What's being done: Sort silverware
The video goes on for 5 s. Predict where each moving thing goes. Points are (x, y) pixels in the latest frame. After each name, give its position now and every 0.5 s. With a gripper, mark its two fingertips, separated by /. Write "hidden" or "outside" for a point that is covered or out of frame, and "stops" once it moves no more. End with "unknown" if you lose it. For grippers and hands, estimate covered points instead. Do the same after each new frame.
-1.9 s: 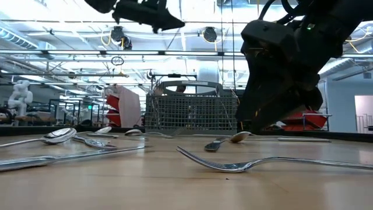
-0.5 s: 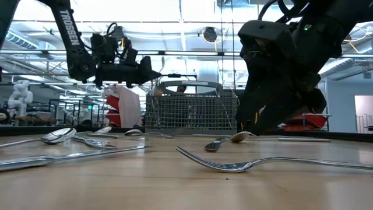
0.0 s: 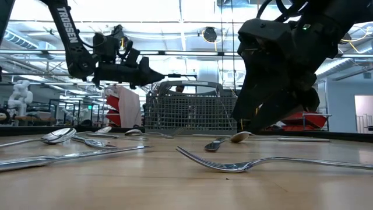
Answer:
robot's left gripper: (163, 76)/(165, 74) (154, 20)/(154, 15) (151, 30)/(152, 26) (151, 40)/(151, 36) (151, 43)/(152, 39) (150, 50)/(151, 46) (149, 54)/(150, 50) (153, 53)/(153, 50) (167, 92)/(167, 91) (185, 108)/(185, 108) (181, 117)/(181, 117)
robot's right gripper: (235, 116)/(251, 129) (209, 93)/(224, 102) (211, 105)/(216, 105) (216, 123)/(214, 121) (217, 123)/(213, 120) (211, 118)/(211, 118) (210, 119)/(210, 119) (181, 84)/(181, 84) (229, 37)/(229, 37) (240, 20)/(240, 20) (244, 12)/(244, 12)

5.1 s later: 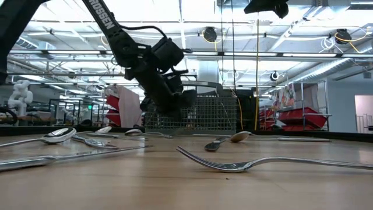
silver table knife: (228, 136) (219, 137) (211, 137) (211, 138) (211, 138) (211, 138) (211, 138) (212, 138) (217, 138) (227, 129) (239, 107)
silver table knife: (289, 139) (289, 139) (282, 139) (271, 138) (271, 138) (271, 138) (271, 138) (271, 138) (271, 138) (280, 138) (301, 139)
silver spoon: (235, 138) (238, 138) (251, 140) (266, 142) stops
silver fork: (160, 134) (156, 135) (150, 135) stops
robot's left gripper: (182, 119)/(182, 119) (192, 136)/(192, 136) (197, 140)/(197, 140) (200, 142)/(200, 142) (200, 139)/(200, 139) (202, 137)/(202, 137) (202, 136)/(202, 136) (202, 135)/(202, 135) (202, 134)/(202, 134) (212, 99)/(212, 99) (198, 40)/(198, 40)
robot's right gripper: (244, 11)/(244, 11) (245, 4)/(245, 4) (253, 24)/(253, 24) (269, 95)/(269, 95) (256, 118)/(256, 118) (254, 121)/(254, 121) (249, 119)/(251, 119) (242, 134)/(244, 133) (255, 153)/(255, 153) (263, 138)/(263, 138) (265, 99)/(265, 99)

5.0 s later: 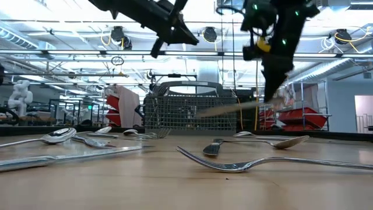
silver table knife: (239, 107) (229, 72) (222, 69) (223, 76) (219, 80) (214, 82) (217, 92) (214, 101) stops
robot's left gripper: (198, 40)/(198, 40) (186, 39)/(186, 39) outside outside outside outside outside outside outside (182, 9)/(182, 8) (183, 11)/(183, 10)
robot's right gripper: (265, 99)/(265, 99) (249, 58)/(249, 58) (240, 59)/(239, 59) (240, 58)/(240, 58) (229, 63)/(229, 63) (223, 64)/(223, 64) (221, 66)/(216, 65) (221, 49)/(219, 44) (270, 61)/(269, 62) (316, 121)/(314, 120) (295, 122)/(290, 121)

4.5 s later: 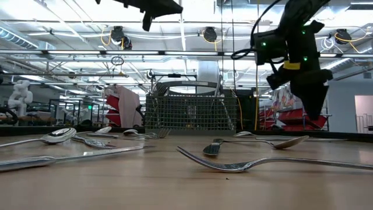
silver table knife: (301, 139) (302, 139) (302, 139) (303, 139) (268, 114) (233, 88) (209, 79) (204, 94) (201, 104) (197, 106) (199, 106)
robot's left gripper: (182, 9)/(182, 8) (183, 11)/(183, 10) (183, 12)/(183, 12) (181, 16)/(182, 15) (178, 10)/(178, 10) (176, 6)/(176, 5) (174, 9)/(174, 9) (174, 17)/(174, 17) (173, 25)/(173, 24) (173, 25)/(174, 24) outside
robot's right gripper: (316, 121)/(314, 120) (295, 122)/(290, 121) (303, 147)/(297, 144) (293, 141)/(293, 141) (242, 106)/(242, 106) (207, 61)/(207, 61) (211, 63)/(211, 63) (203, 79)/(203, 79) (201, 89)/(203, 90) (198, 79)/(200, 80) (230, 24)/(230, 27)

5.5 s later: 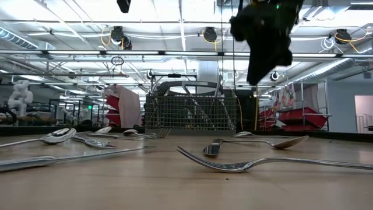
silver spoon: (266, 142) (266, 142) (266, 142) (273, 135) (257, 72) (251, 59) (242, 69) (235, 82) (231, 92) (228, 101) (226, 106)
silver table knife: (214, 147) (214, 147) (214, 147) (228, 146) (232, 146) stops
robot's right gripper: (249, 83)/(251, 85) (249, 115)/(258, 119) (265, 153)/(271, 151) (277, 146)/(277, 146) (260, 67)/(260, 67) (252, 56)/(252, 56) (249, 62)/(249, 62) (239, 76)/(239, 76) (242, 83)/(242, 83) (240, 92)/(238, 92) (236, 81)/(229, 77)

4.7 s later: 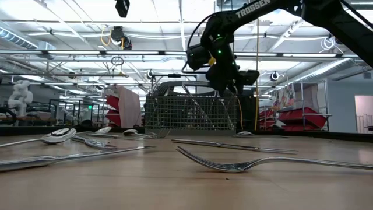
robot's left gripper: outside outside (160, 41)/(160, 41) (168, 72)/(167, 71) (155, 77)/(151, 74) (181, 87)/(177, 87) (184, 127)/(180, 127) (180, 147)/(177, 147) stops
robot's right gripper: (242, 93)/(236, 92) (235, 59)/(230, 54) outside (265, 16)/(260, 30) (243, 99)/(249, 113) (236, 115)/(245, 130) (243, 112)/(252, 129) (243, 116)/(253, 130) (265, 138)/(273, 140) (269, 139)/(269, 138) (266, 159)/(266, 155)

